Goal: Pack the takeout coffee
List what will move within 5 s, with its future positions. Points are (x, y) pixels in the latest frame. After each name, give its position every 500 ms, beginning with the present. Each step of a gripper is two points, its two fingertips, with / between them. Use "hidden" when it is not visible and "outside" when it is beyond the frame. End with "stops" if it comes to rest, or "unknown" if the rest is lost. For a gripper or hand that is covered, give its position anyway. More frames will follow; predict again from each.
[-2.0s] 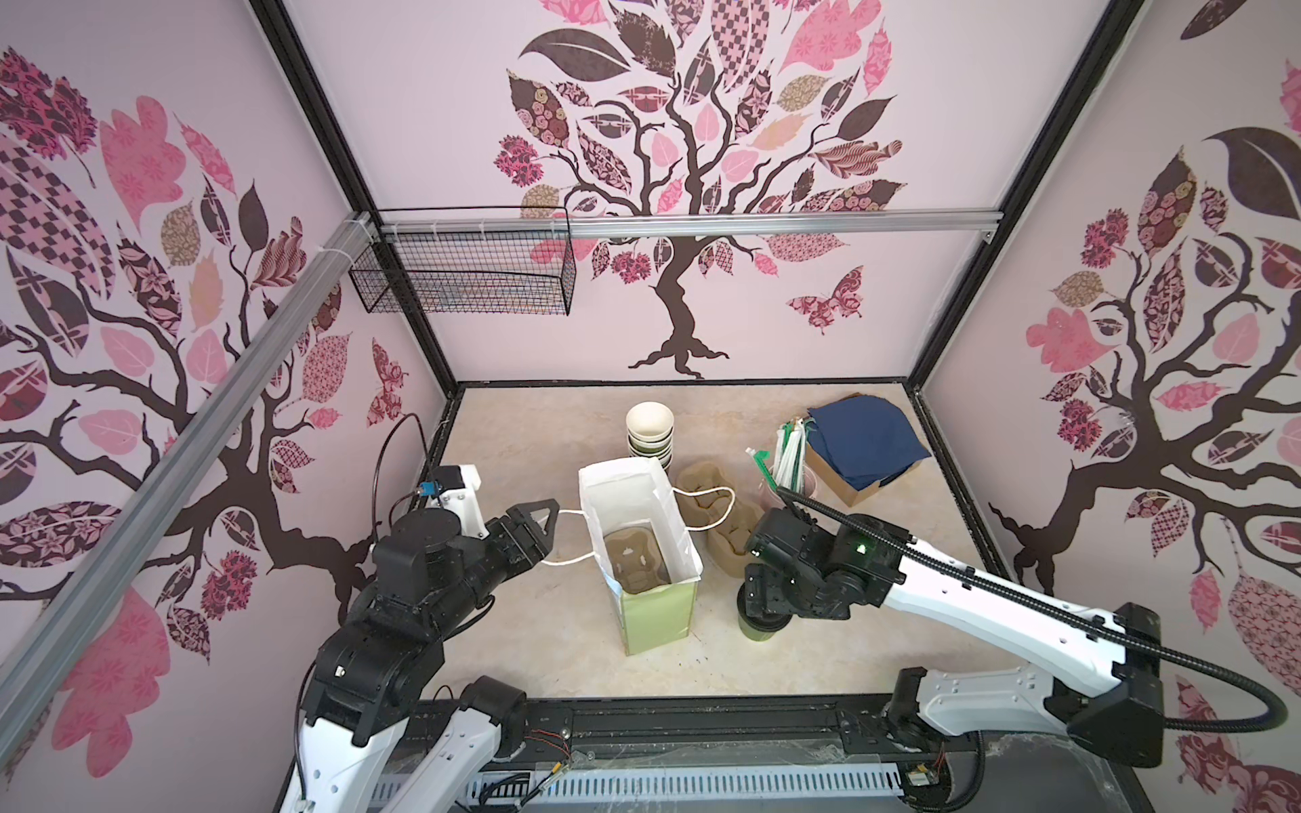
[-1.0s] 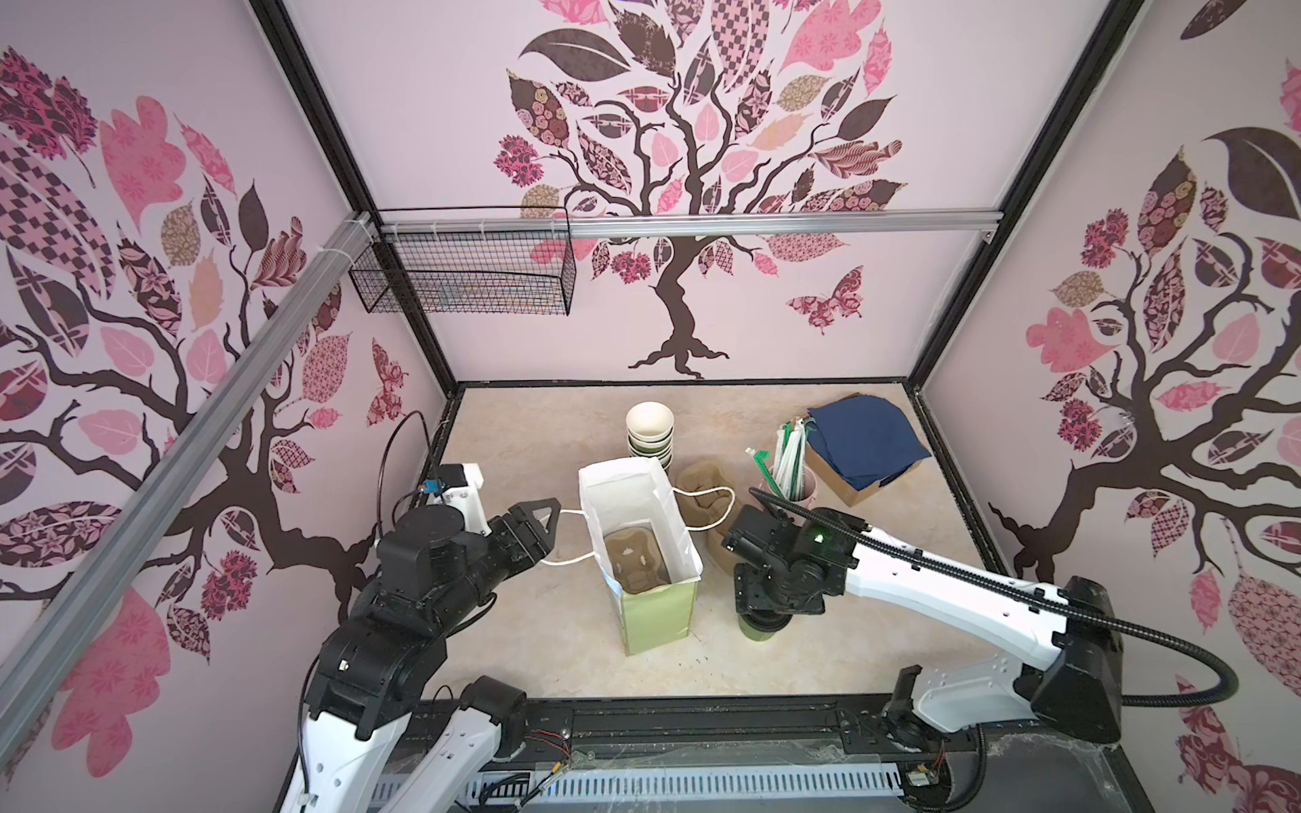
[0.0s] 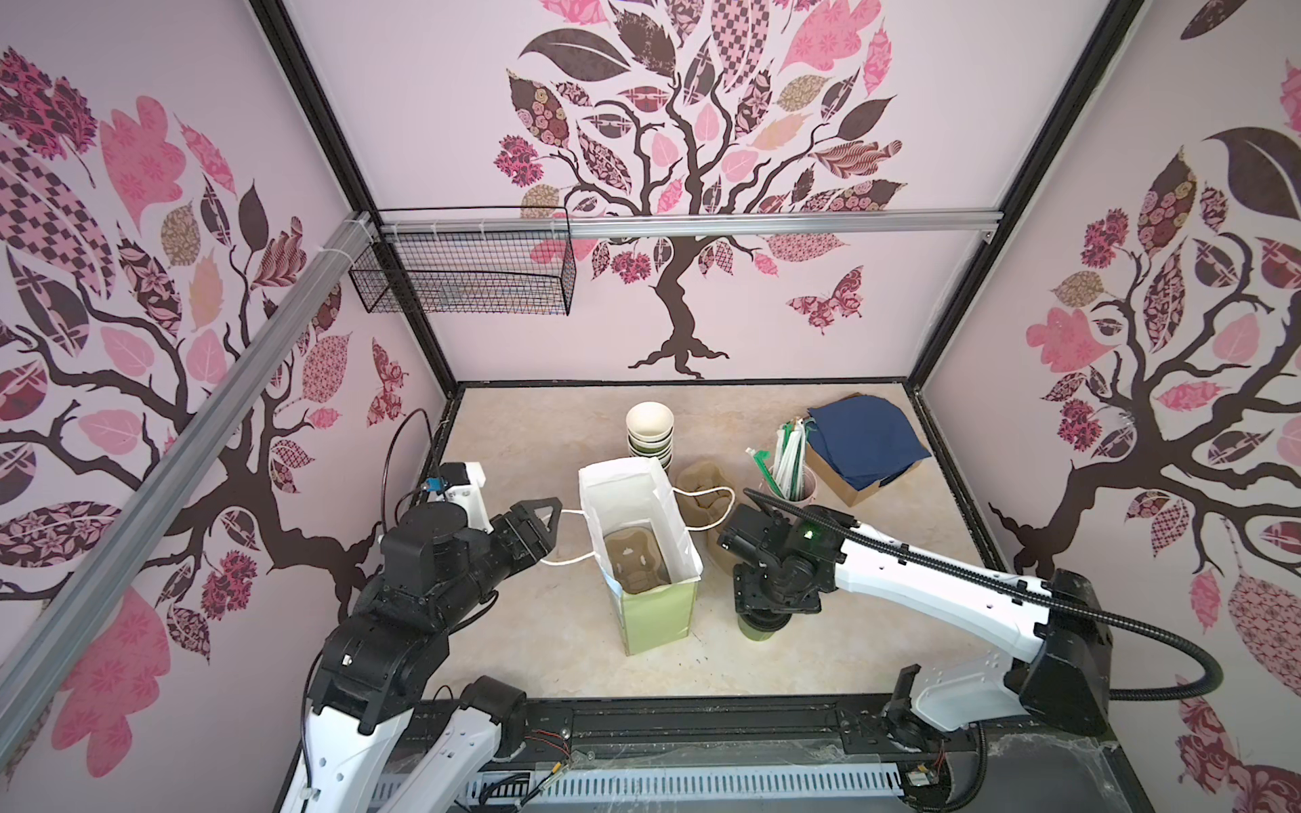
green coffee cup with black lid: (762, 614) (762, 614) (762, 614) (777, 614) (792, 586) (800, 520) (800, 457) (767, 448) (727, 449) (696, 471) (669, 506)
robot's left gripper: (531, 518)/(560, 502) (531, 518)/(559, 502) (531, 518)/(559, 502) (533, 517)/(563, 501) (545, 514)/(576, 502) (565, 513)/(594, 504) (572, 518)/(594, 510) (585, 515)/(594, 512) stops
robot's right gripper: (743, 600)/(788, 601) (743, 600)/(789, 601) (744, 601)/(788, 601) (753, 603)/(796, 603) (777, 576)/(822, 580) (792, 514)/(838, 525) (798, 450)/(845, 460) (767, 428)/(813, 434) (722, 441)/(765, 444) (684, 455)/(725, 455) (654, 499)/(697, 496)

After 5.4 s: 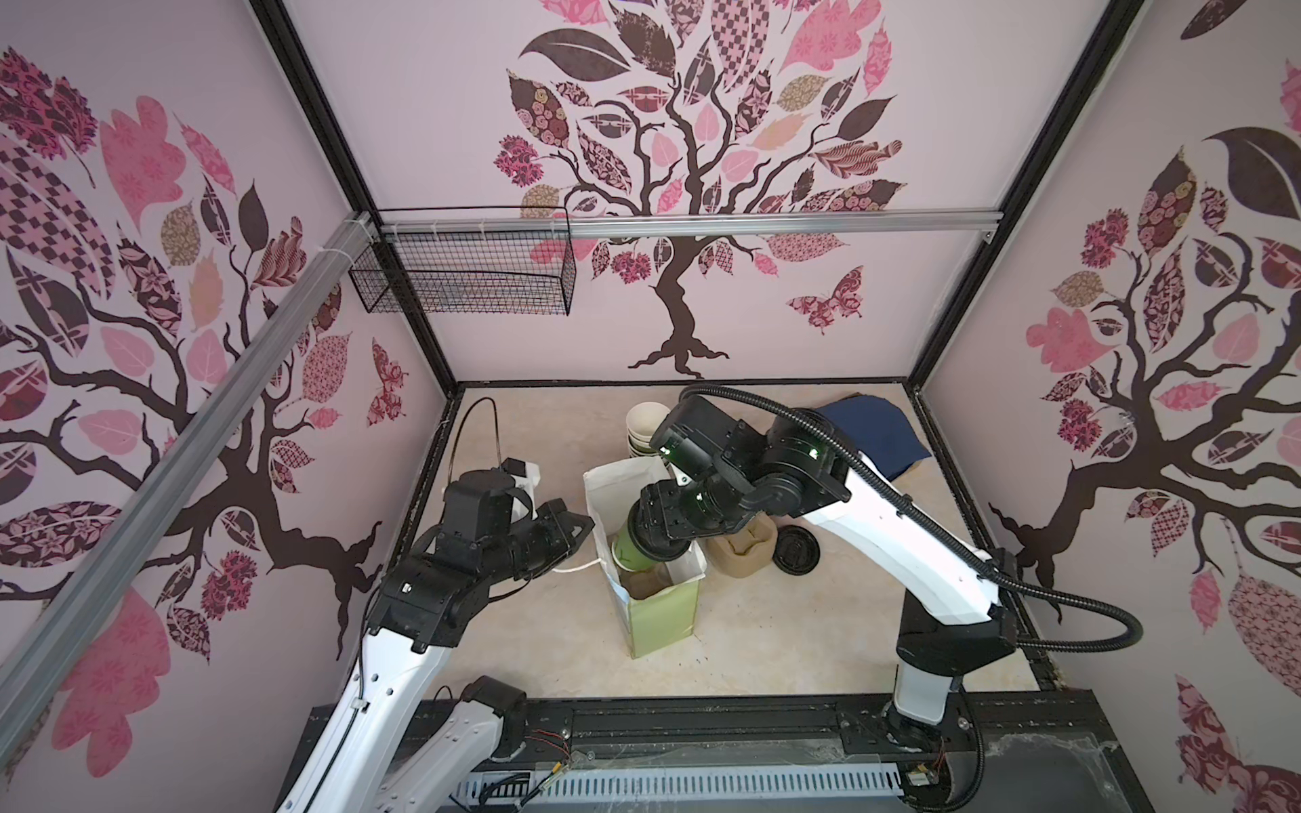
green coffee cup with black lid: (648, 535) (649, 555) (650, 570) (651, 575) (653, 575) (653, 575) (653, 575) hidden hidden hidden hidden
robot's right gripper: (639, 529)/(683, 523) (634, 560)/(678, 550) (630, 568)/(673, 556) (634, 577)/(675, 562) (634, 584)/(672, 565) (637, 591)/(674, 570) (644, 598)/(679, 577) (648, 601)/(682, 580) stops

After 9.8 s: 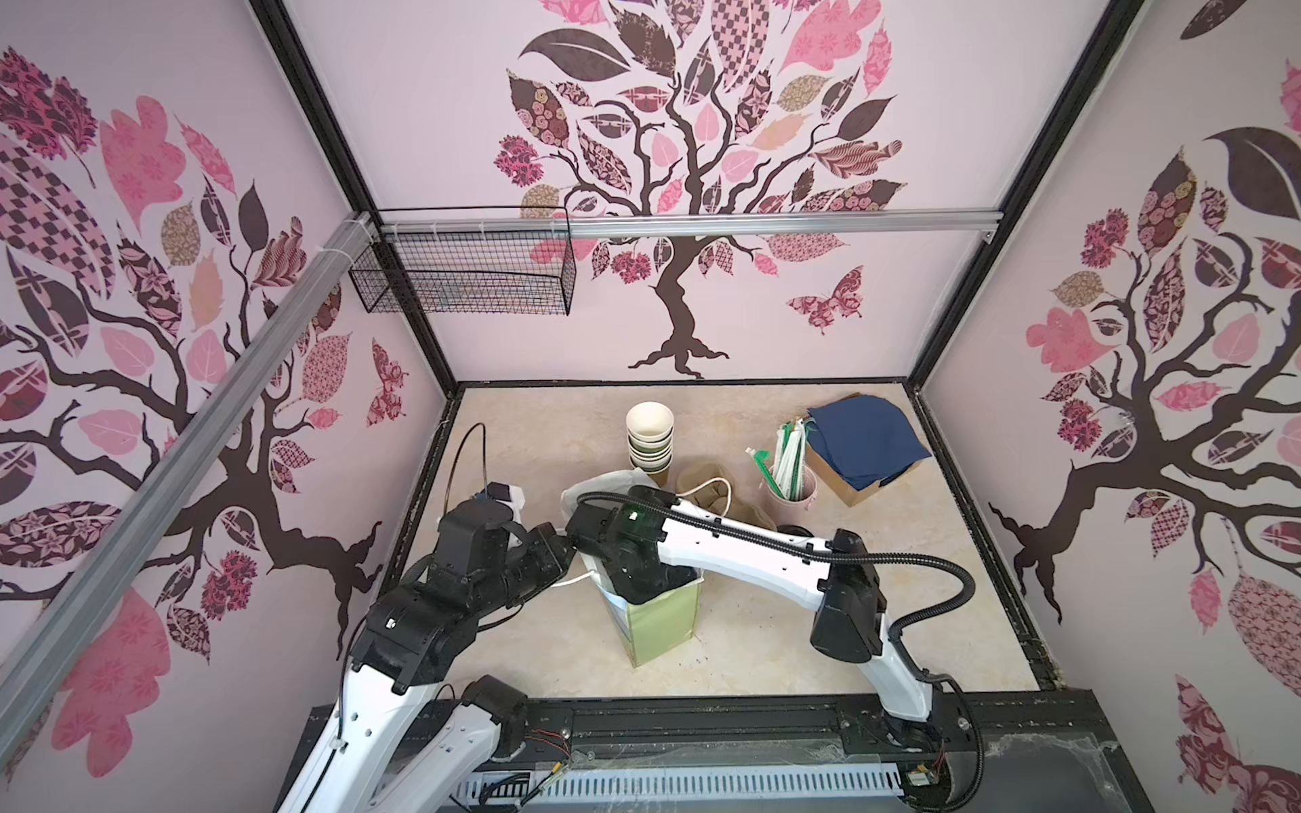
robot's left gripper: (576, 545)/(577, 544) (575, 545)/(577, 544) (574, 547)/(575, 546) (572, 552)/(574, 551) (560, 544)/(561, 543) (546, 534)/(564, 518) (546, 533)/(565, 512) (564, 533)/(573, 522) (575, 532)/(576, 531) (581, 536)/(582, 535) (582, 541)/(583, 540)

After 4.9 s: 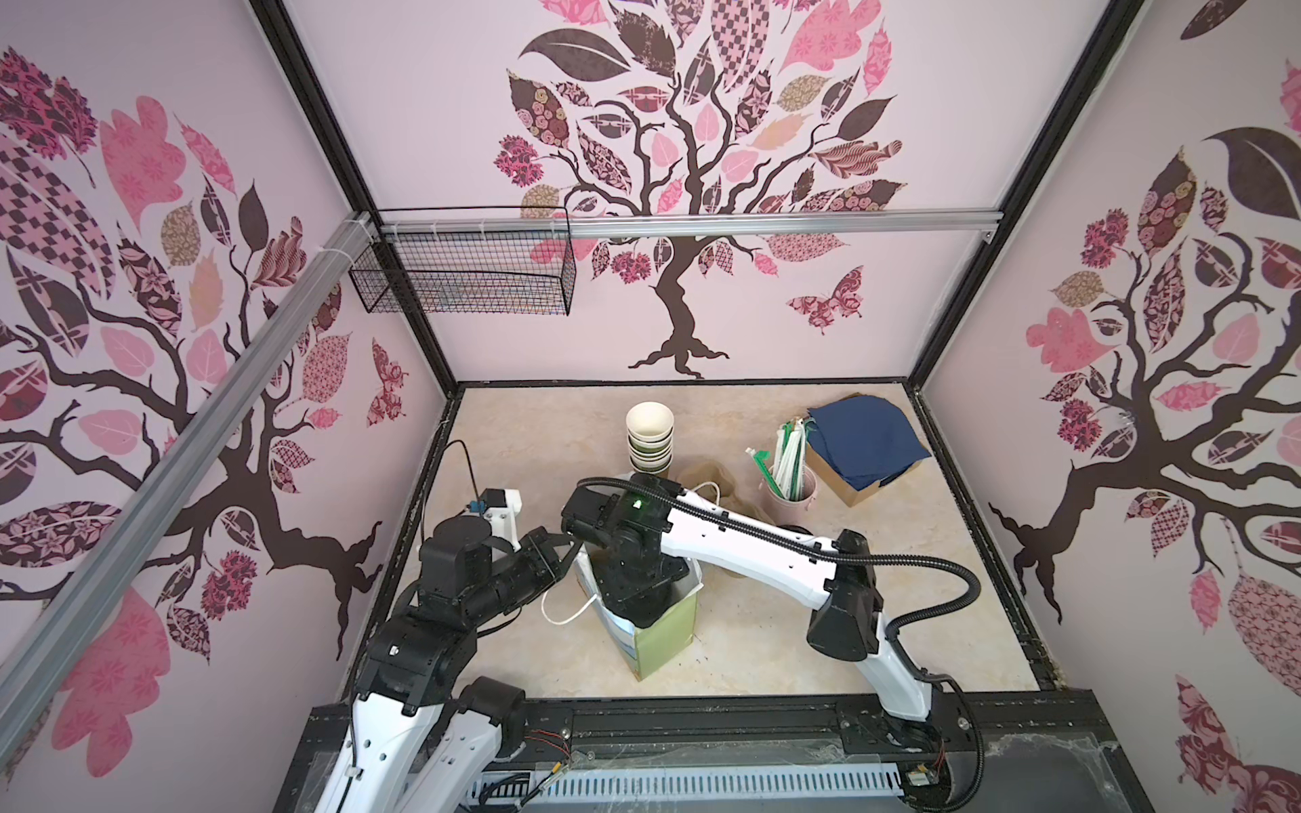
green coffee cup with black lid: (642, 600) (639, 603) (640, 600) (640, 600) (637, 595) (624, 577) (636, 591) hidden hidden hidden hidden
robot's right gripper: (619, 600)/(664, 577) (613, 596)/(656, 574) (614, 590)/(653, 570) (615, 591)/(652, 571) (611, 579)/(649, 558) (601, 561)/(641, 541) (619, 585)/(656, 565) (620, 595)/(657, 575) (620, 600)/(655, 579) (615, 601)/(650, 580) (608, 609)/(642, 587)

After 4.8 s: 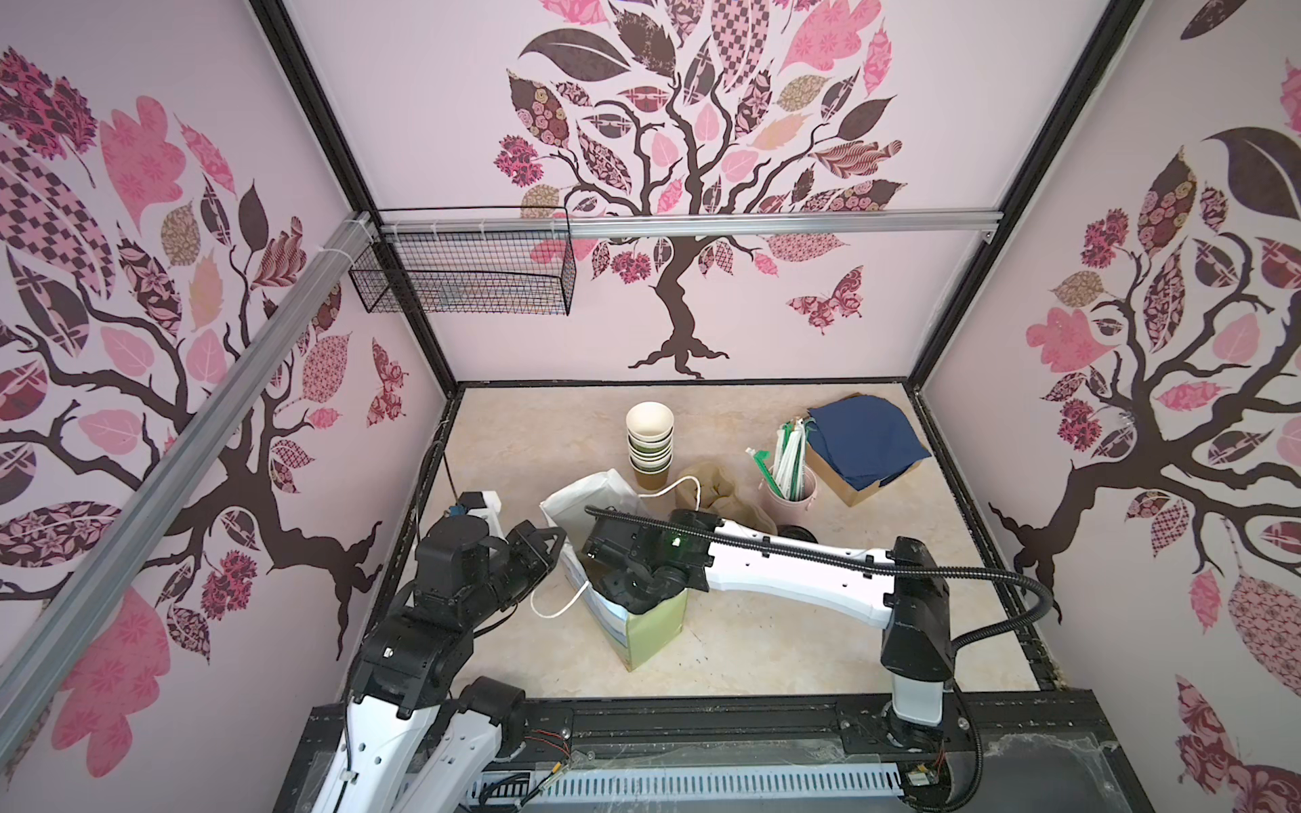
green and white paper bag: (622, 567) (619, 572) (618, 573) (619, 574) (620, 575) (620, 575) (620, 575) (621, 576) (625, 580) (628, 586) (631, 609)
robot's right gripper: (609, 604)/(643, 583) (609, 615)/(641, 592) (612, 617)/(644, 594) (615, 616)/(647, 592) (614, 615)/(647, 592) (619, 622)/(651, 598) (623, 628)/(653, 603) (623, 630)/(653, 604) (620, 629)/(658, 599) (623, 634)/(671, 598) (606, 623)/(650, 591)

